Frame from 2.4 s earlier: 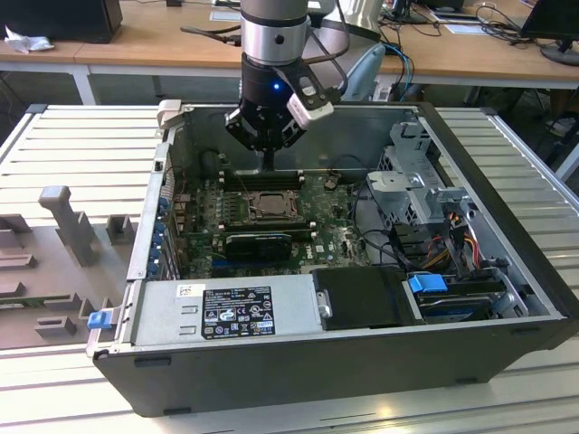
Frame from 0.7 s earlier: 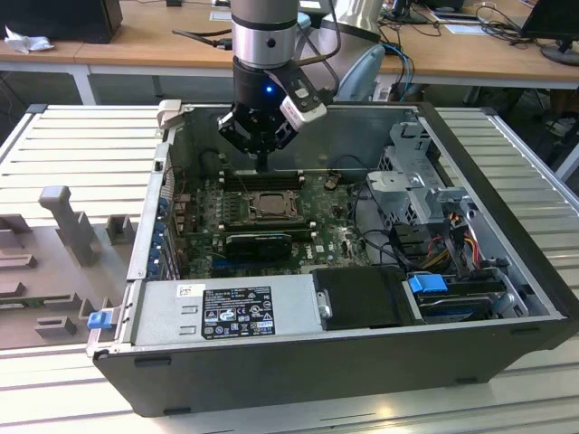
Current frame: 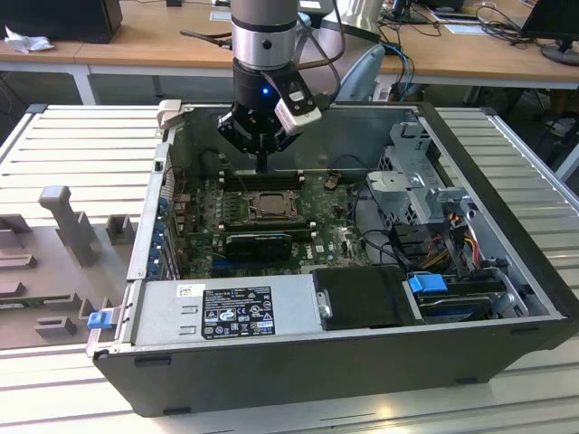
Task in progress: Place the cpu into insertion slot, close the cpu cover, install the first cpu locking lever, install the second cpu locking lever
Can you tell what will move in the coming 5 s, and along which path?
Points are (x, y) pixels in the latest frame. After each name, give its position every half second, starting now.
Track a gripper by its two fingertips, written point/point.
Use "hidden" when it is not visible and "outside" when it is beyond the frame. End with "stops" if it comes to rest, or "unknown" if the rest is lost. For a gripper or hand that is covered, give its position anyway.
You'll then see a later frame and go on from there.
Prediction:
metal CPU locking lever: (240, 180) (240, 180) (240, 180) (240, 180) (240, 180) (240, 180) (240, 180) (243, 179) (246, 178) (251, 179) (257, 181)
gripper: (261, 182)/(261, 182) (251, 184)/(250, 184) (237, 186)/(237, 186) (229, 188)/(228, 188) (224, 189)/(223, 189) (222, 188)/(221, 188) (221, 184)/(221, 184) (223, 181)/(222, 181) (231, 181)/(230, 181) (247, 180)/(247, 180) (263, 179)/(263, 179)

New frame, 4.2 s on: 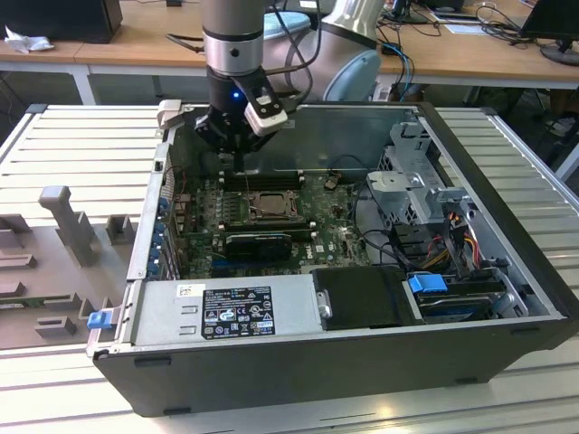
metal CPU locking lever: (247, 178) (253, 180) (259, 182) (266, 184) stops
gripper: (236, 180)/(236, 180) (256, 180)/(256, 180) (264, 178)/(264, 178) (264, 177)/(264, 177) (264, 181)/(264, 181) (264, 183)/(264, 183) (265, 184)/(264, 184) (268, 185)/(267, 185) (271, 187)/(271, 187) (272, 189)/(272, 189) (275, 190)/(274, 190)

